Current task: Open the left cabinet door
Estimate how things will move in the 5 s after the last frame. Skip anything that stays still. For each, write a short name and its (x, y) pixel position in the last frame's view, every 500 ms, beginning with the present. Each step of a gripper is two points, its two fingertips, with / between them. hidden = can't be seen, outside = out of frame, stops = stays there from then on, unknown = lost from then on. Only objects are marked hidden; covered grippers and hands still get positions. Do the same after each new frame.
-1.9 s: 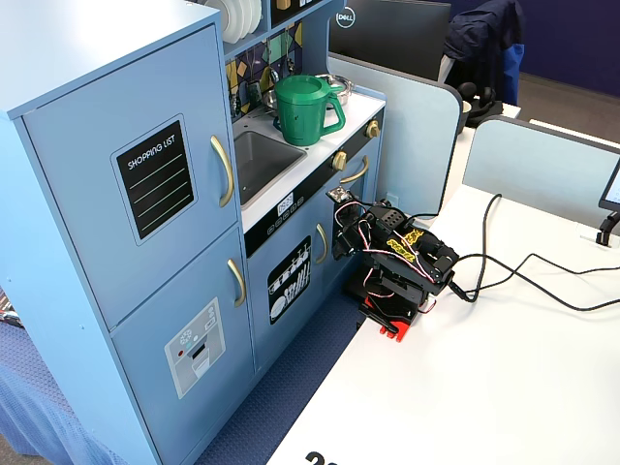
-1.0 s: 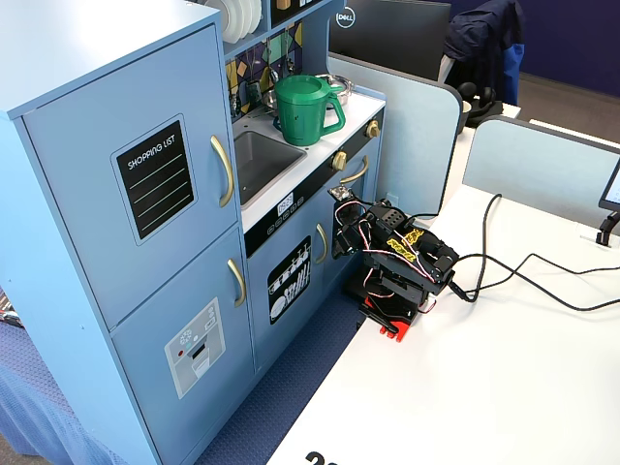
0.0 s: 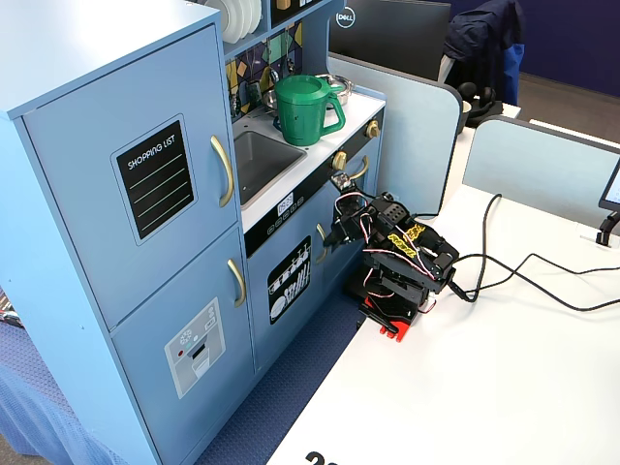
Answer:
black robot gripper: (325, 246)/(324, 242) (314, 207)/(314, 203) (308, 164)/(318, 157) (302, 146)/(313, 136) (283, 153)/(293, 139) (262, 182)/(269, 158) (238, 201)/(241, 173) (227, 204)/(228, 176) (231, 194)/(233, 167) (223, 199)/(224, 173) (221, 206)/(221, 180)

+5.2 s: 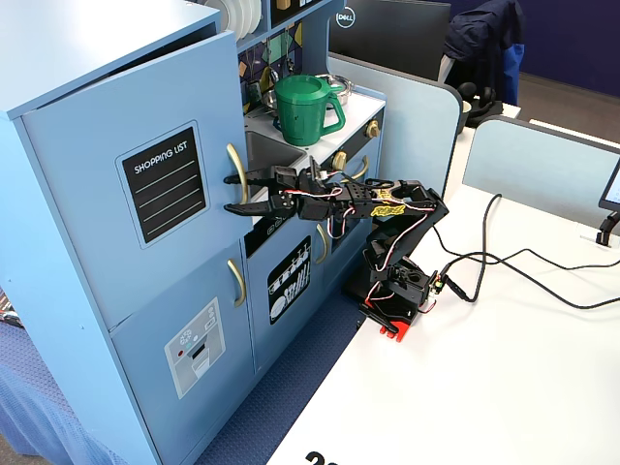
blue cabinet door with shopping list: (158, 180) (165, 185) (170, 188) (170, 188) (170, 188) (170, 188) (173, 195) (178, 203) (182, 211) stops
black robot gripper: (224, 206)/(224, 180) (244, 214)/(246, 185) (267, 212)/(270, 182) (287, 180)/(291, 157) (268, 180)/(273, 161) (250, 196)/(254, 172) (256, 214)/(258, 191) (268, 234)/(267, 212) (279, 254)/(277, 232) (290, 253)/(289, 239) (301, 253)/(300, 245)

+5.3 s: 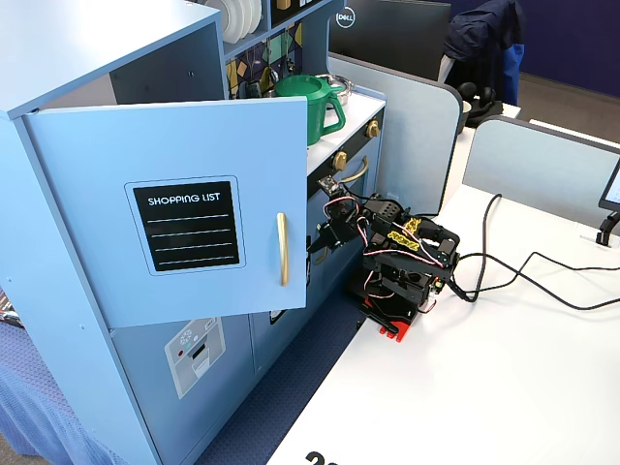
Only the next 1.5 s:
black robot gripper: (307, 253)/(307, 249) (319, 260)/(318, 256) (327, 264)/(326, 260) (330, 263)/(328, 259)

